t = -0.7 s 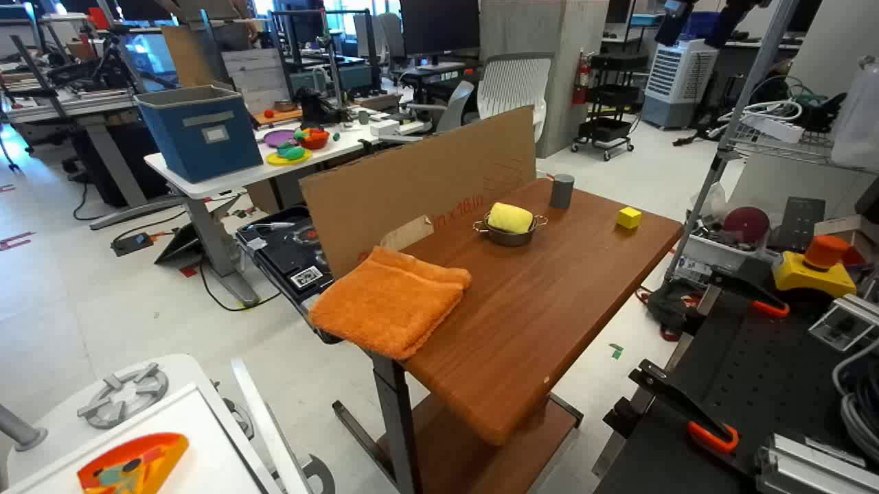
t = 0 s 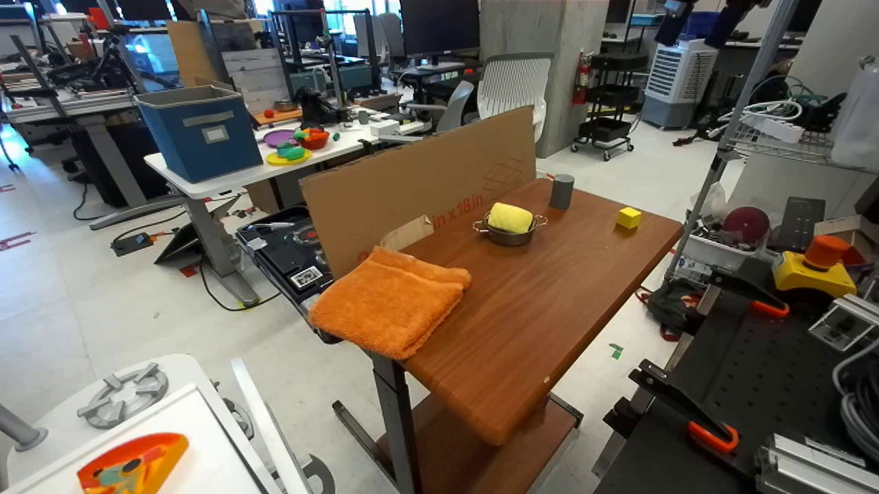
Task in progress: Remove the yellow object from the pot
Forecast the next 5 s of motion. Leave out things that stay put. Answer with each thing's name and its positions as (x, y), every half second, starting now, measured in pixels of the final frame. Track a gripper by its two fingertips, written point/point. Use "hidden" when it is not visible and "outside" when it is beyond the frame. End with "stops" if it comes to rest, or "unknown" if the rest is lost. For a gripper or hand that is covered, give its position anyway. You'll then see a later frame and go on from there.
yellow sponge: (510, 220) (510, 220) (510, 220) (510, 220) (510, 220) (510, 220) (510, 220) (511, 220) (507, 209) (509, 174) (535, 209)
gripper: (712, 46)/(666, 45) (708, 53)/(662, 53) (636, 93)/(589, 95) (569, 132)/(525, 137) (536, 171)/(495, 178) (542, 199)/(504, 210) (538, 208)/(503, 220) (529, 216)/(509, 224) (515, 211)/(510, 213) (516, 175)/(512, 178) (543, 209)/(540, 212)

